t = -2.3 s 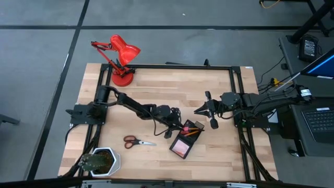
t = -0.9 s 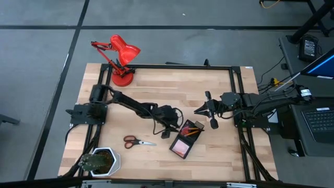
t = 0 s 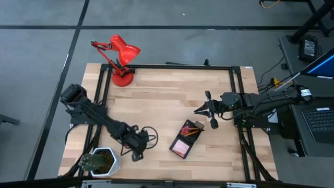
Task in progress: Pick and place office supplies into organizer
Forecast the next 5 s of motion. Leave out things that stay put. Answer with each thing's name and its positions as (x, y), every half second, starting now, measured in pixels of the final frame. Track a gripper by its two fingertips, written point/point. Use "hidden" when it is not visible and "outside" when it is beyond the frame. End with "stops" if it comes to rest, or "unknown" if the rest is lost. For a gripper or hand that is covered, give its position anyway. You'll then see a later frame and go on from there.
red-handled scissors: hidden (137, 142) (137, 142) (137, 142) (136, 143) (136, 143) (136, 142) (139, 140) (150, 128) (160, 117) (168, 105)
robot's left gripper: (142, 144)/(142, 148) (126, 150)/(127, 154) (125, 145)/(126, 148) (128, 145)/(128, 149) (126, 144)/(127, 148) (125, 144)/(125, 147) (125, 144)/(125, 145) (127, 141)/(127, 141) (140, 131)/(140, 131) (150, 118)/(150, 118) (157, 103)/(157, 103)

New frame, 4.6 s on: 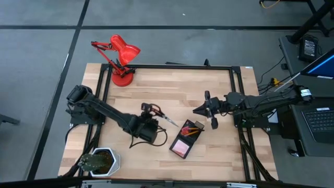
red-handled scissors: (162, 114) (169, 102) (171, 95) (172, 95) (172, 95) (172, 95) (173, 94) (174, 93) (179, 94) (186, 98) (194, 108)
robot's left gripper: (152, 115)/(151, 115) (159, 99)/(159, 100) (162, 90)/(162, 90) (164, 89)/(163, 89) (164, 89)/(163, 90) (164, 90)/(164, 90) (164, 90)/(164, 91) (165, 91)/(164, 92) (165, 95)/(164, 97) (158, 100)/(158, 100) (157, 104)/(157, 104)
robot's right gripper: (193, 112)/(193, 111) (189, 108)/(189, 107) (181, 93)/(181, 92) (176, 92)/(177, 85) (170, 93)/(171, 85) (170, 89)/(170, 84) (171, 91)/(171, 90) (173, 91)/(173, 90) (176, 91)/(177, 90) (188, 96)/(188, 94) (200, 107)/(200, 106)

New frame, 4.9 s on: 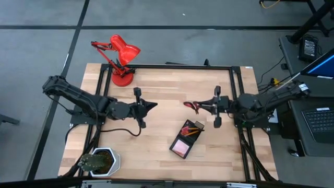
red-handled scissors: (193, 106) (196, 115) (198, 119) (199, 120) (198, 121) stops
robot's left gripper: (157, 103)/(157, 103) (157, 107)/(157, 107) (157, 108)/(157, 108) (158, 106)/(158, 107) (158, 106)/(158, 106) (158, 107)/(158, 107) (156, 100)/(156, 100) (141, 84)/(141, 84) (133, 86)/(133, 86) (135, 90)/(135, 90) (132, 91)/(132, 91)
robot's right gripper: (198, 105)/(198, 104) (203, 114)/(203, 113) (203, 117)/(203, 116) (205, 117)/(205, 116) (204, 121)/(204, 118) (207, 120)/(206, 113) (201, 113)/(201, 112) (208, 102)/(208, 102) (207, 102)/(207, 102) (207, 103)/(207, 103) (209, 105)/(209, 105)

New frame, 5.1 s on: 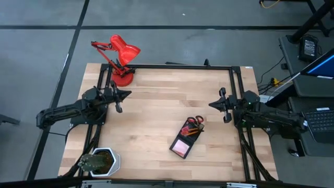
robot's right gripper: (209, 105)/(209, 105) (209, 105)/(209, 105) (208, 104)/(208, 104) (209, 107)/(209, 107) (209, 107)/(209, 106) (210, 113)/(210, 113) stops

